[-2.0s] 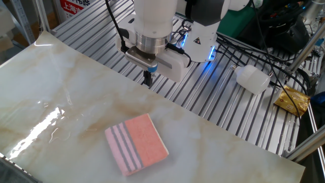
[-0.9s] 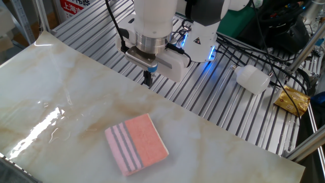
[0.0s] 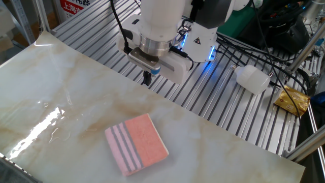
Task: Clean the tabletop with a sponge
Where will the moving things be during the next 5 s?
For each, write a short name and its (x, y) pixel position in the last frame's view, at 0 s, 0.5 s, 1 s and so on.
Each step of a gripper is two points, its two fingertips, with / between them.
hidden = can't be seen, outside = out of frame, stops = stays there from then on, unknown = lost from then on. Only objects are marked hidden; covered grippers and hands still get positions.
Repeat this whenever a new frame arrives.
gripper: (147, 83)/(147, 83) (147, 89)/(147, 89) (147, 92)/(147, 92) (147, 97)/(147, 97) (144, 102)/(144, 102) (141, 107)/(141, 107) (141, 107)/(141, 107) (141, 107)/(141, 107) (142, 106)/(142, 106) (141, 106)/(141, 106) (142, 111)/(142, 111)

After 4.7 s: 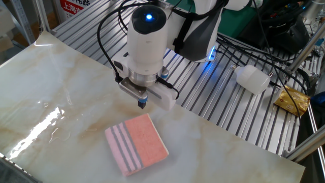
gripper: (141, 106)/(141, 106) (142, 112)/(142, 112) (139, 118)/(139, 118) (134, 121)/(134, 121) (133, 123)/(133, 123) (132, 127)/(132, 127) (133, 130)/(133, 130) (137, 137)/(137, 137) stops

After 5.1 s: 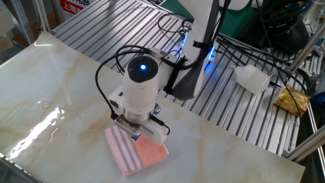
gripper: (135, 138)/(135, 138) (135, 139)/(135, 139) (136, 138)/(137, 138) (137, 138)/(137, 138) (137, 138)/(137, 138) (137, 138)/(137, 138) (132, 135)/(142, 142) (127, 135)/(147, 148) (127, 136)/(147, 149) (127, 139)/(146, 151) (127, 139)/(146, 152)

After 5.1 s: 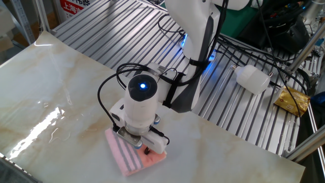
pink striped cleaning cloth: (136, 145) (135, 146) (135, 146) (135, 147) (135, 147) (137, 144) (135, 140) (129, 136) (117, 126) (101, 115) (89, 111)
gripper: (127, 139)/(146, 152) (126, 140)/(145, 152) (126, 140)/(145, 152) (126, 140)/(145, 152) (133, 144)/(139, 148) (134, 140)/(141, 144) (134, 137)/(140, 141) (127, 131)/(133, 135) (115, 122)/(121, 126) (99, 113)/(106, 117) (87, 108)/(94, 112)

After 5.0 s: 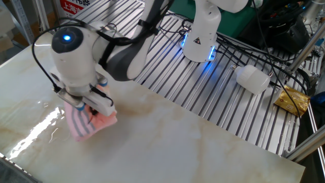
pink striped cleaning cloth: (89, 111) (88, 116) (88, 121) (90, 133) (93, 138) (90, 132) (88, 131) (86, 129) (75, 120) (76, 107) (76, 98)
gripper: (87, 108)/(93, 112) (86, 113)/(92, 116) (86, 119)/(92, 123) (87, 127)/(93, 131) (91, 134)/(97, 138) (87, 128)/(92, 132) (87, 127)/(92, 131) (82, 126)/(87, 130) (71, 117)/(76, 121) (65, 107)/(71, 111) (77, 95)/(82, 99)

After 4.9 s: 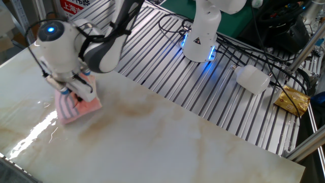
pink striped cleaning cloth: (76, 97) (76, 104) (75, 111) (70, 113) (60, 108) (57, 103) (54, 95) (63, 91) (79, 92) (88, 98) (92, 105)
gripper: (75, 96)/(80, 99) (86, 98)/(90, 102) (84, 107)/(89, 112) (68, 111)/(74, 115) (56, 105)/(61, 109) (55, 102)/(60, 106) (49, 92)/(54, 95) (60, 89)/(65, 93) (77, 90)/(81, 94) (90, 96)/(94, 100) (92, 102)/(96, 106)

